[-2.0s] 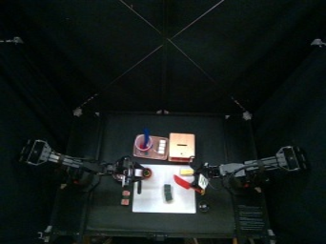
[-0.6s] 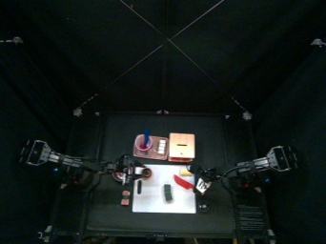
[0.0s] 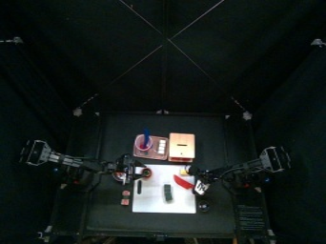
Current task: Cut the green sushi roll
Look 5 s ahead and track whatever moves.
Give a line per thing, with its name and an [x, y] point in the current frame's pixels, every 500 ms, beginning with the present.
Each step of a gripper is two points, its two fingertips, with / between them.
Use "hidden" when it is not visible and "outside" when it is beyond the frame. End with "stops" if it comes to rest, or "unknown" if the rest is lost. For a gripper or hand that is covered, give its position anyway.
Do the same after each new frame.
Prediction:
red toy knife: [186, 184] [186, 184] [186, 184] [186, 183] [183, 187] [177, 188] [173, 190] stops
robot's left gripper: [145, 165]/[145, 176] [145, 165]/[145, 176] [145, 165]/[145, 176] [145, 165]/[145, 176] [146, 165]/[145, 177] [151, 176]/[148, 188] [160, 181]/[158, 194] [162, 185]/[160, 196] [164, 186]/[162, 195] [162, 188]/[161, 194] [161, 190]/[161, 194]
robot's right gripper: [193, 193]/[198, 185] [192, 194]/[197, 186] [193, 193]/[196, 187] [194, 192]/[195, 189] [191, 195]/[192, 192] [185, 194]/[185, 190] [182, 198]/[182, 194] [181, 198]/[182, 194] [181, 198]/[182, 194] [181, 198]/[182, 194] [181, 191]/[182, 187]

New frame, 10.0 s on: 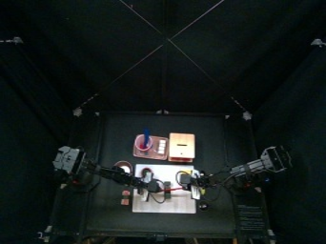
red toy knife: [175, 189] [175, 188] [175, 189] [174, 191] [173, 193] [175, 194] stops
robot's left gripper: [160, 194]/[159, 197] [160, 193]/[159, 196] [160, 193]/[159, 196] [160, 194]/[159, 197] [159, 196]/[157, 200] [160, 197]/[159, 200] [160, 200]/[159, 204] stops
robot's right gripper: [183, 187]/[183, 185] [183, 188]/[183, 185] [183, 188]/[183, 185] [184, 190]/[184, 188] [183, 195]/[183, 192] [185, 193]/[185, 190] [186, 194]/[186, 192] stops

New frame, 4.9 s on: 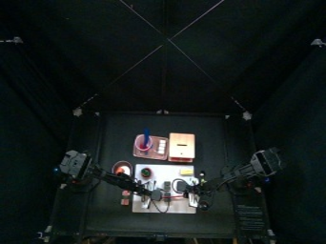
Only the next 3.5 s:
red toy knife: [174, 197] [176, 196] [185, 191] [190, 188] [194, 187] stops
robot's left gripper: [159, 202]/[157, 205] [160, 201]/[158, 204] [172, 191]/[169, 198] [174, 181]/[171, 191] [175, 178]/[172, 188] [169, 179]/[166, 189] [169, 175]/[167, 185] [170, 175]/[169, 185]
robot's right gripper: [186, 196]/[186, 194] [187, 195]/[187, 192] [195, 192]/[195, 189] [202, 191]/[202, 188] [205, 191]/[206, 188] [205, 195]/[208, 185] [202, 194]/[205, 185] [202, 193]/[205, 184]

